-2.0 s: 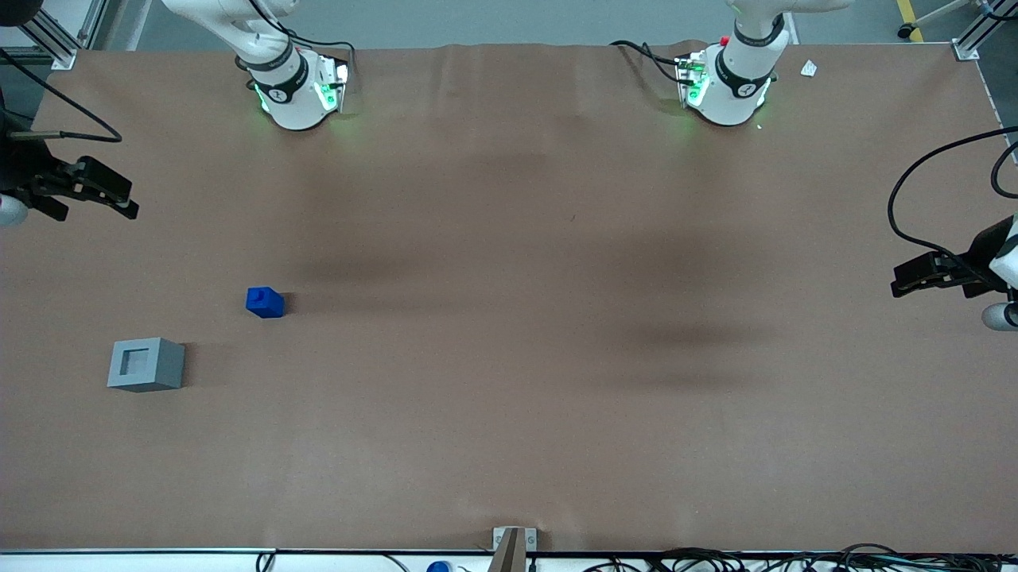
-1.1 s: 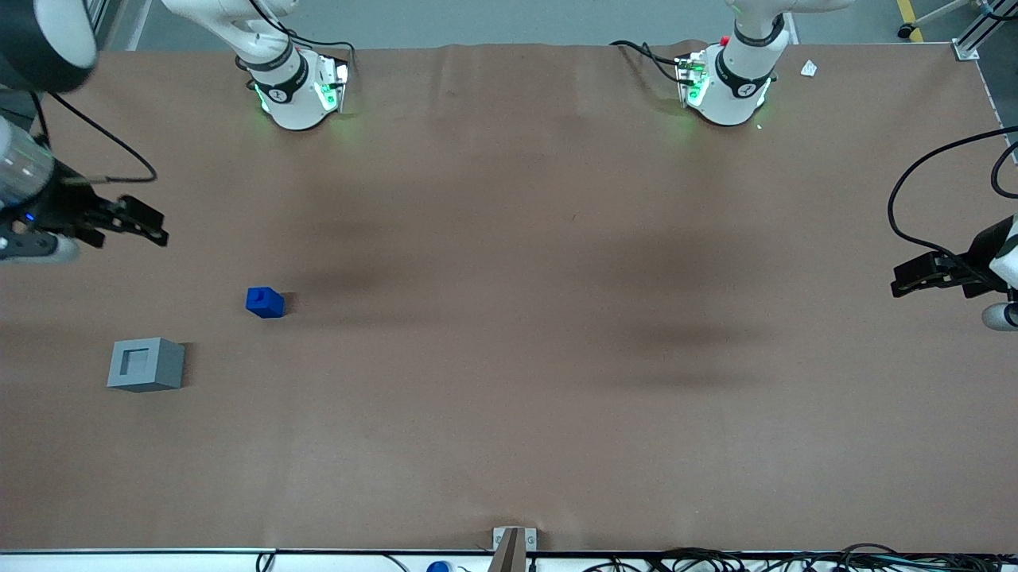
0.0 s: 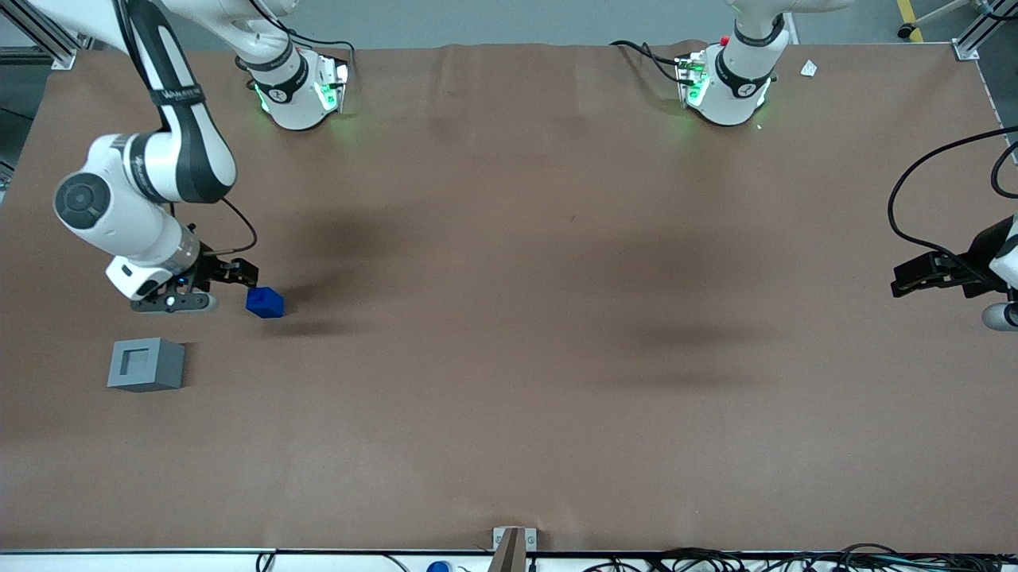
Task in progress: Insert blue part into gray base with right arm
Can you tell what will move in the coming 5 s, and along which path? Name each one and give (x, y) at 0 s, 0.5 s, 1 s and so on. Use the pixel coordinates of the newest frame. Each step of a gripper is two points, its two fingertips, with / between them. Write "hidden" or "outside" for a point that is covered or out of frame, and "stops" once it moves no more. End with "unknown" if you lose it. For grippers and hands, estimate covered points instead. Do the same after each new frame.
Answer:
blue part: (266, 302) (265, 302) (246, 303) (226, 303) (139, 301) (97, 307) (99, 326) (102, 337) (106, 348) (110, 357) (116, 357)
left gripper: (253, 288)/(256, 276) (271, 300)/(274, 289) (255, 299)/(259, 288) (237, 299)/(240, 287) (150, 296)/(154, 285) (110, 302)/(113, 291) (110, 324)/(113, 313) (113, 336)/(116, 325) (116, 346)/(119, 335) (120, 356)/(123, 345) (124, 356)/(127, 345)

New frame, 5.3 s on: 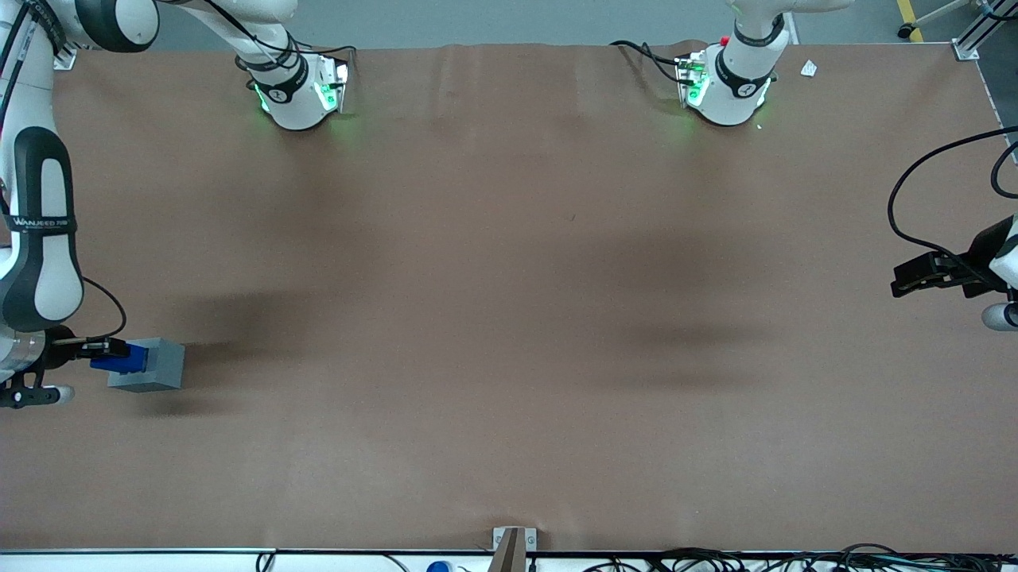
left gripper: (127, 356)/(130, 345) (130, 355)/(134, 344) (131, 354)/(134, 343) (130, 353)/(134, 343) (130, 353)/(134, 343) (131, 351)/(134, 342) (132, 350)/(135, 341) (132, 353)/(135, 343) (131, 359)/(134, 348) (138, 362)/(140, 351) (107, 345)/(108, 334)

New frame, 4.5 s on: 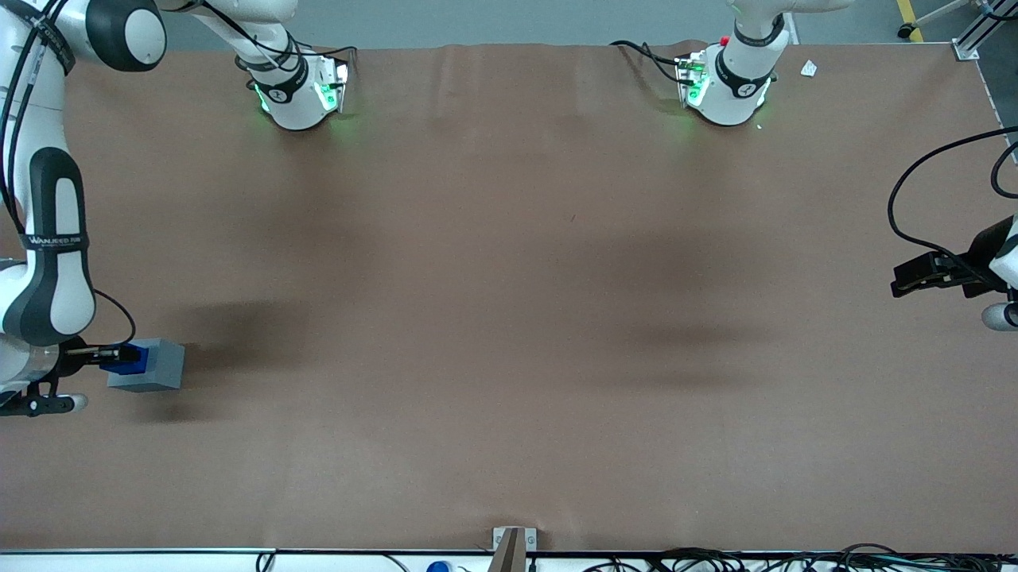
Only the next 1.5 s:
left gripper: (138, 362)/(140, 351) (106, 344)/(107, 332) (64, 267)/(68, 256) (56, 207)/(59, 195)

